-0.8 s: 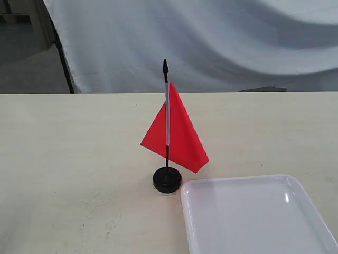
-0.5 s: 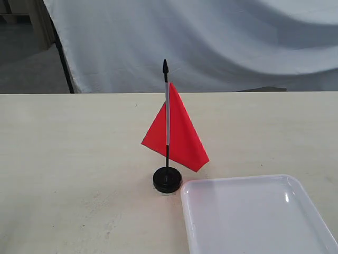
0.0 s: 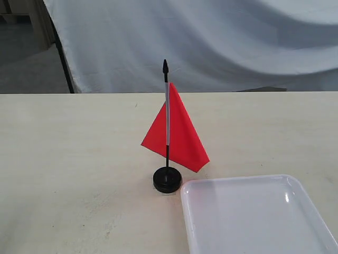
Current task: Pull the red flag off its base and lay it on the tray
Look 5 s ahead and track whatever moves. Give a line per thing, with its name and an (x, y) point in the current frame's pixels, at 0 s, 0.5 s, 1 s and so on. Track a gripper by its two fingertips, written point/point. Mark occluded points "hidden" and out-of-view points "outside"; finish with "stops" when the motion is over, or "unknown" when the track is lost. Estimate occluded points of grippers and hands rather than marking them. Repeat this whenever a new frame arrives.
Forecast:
red flag: (174, 132) (174, 132) (174, 132) (174, 132) (174, 132) (174, 132) (175, 129) (181, 110) (186, 92) (224, 108) (276, 169)
robot's right gripper: outside outside outside (243, 139)/(243, 139) (206, 146)/(213, 141) (186, 142)/(225, 112) (171, 107)/(210, 83) (164, 114)/(184, 99) (167, 87)/(169, 85) (226, 86)/(228, 83) (264, 174)/(264, 170)

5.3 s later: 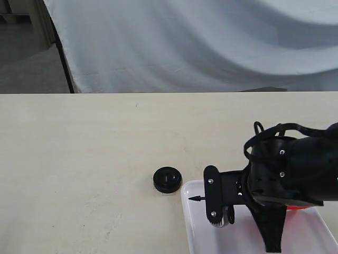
red flag: (275, 197) (275, 211) (277, 217) stops
robot's right gripper: (264, 190)/(264, 187) (258, 206)/(258, 201) (256, 232)/(255, 175) (240, 197)/(250, 143) (244, 103)/(245, 102) outside outside outside outside outside outside

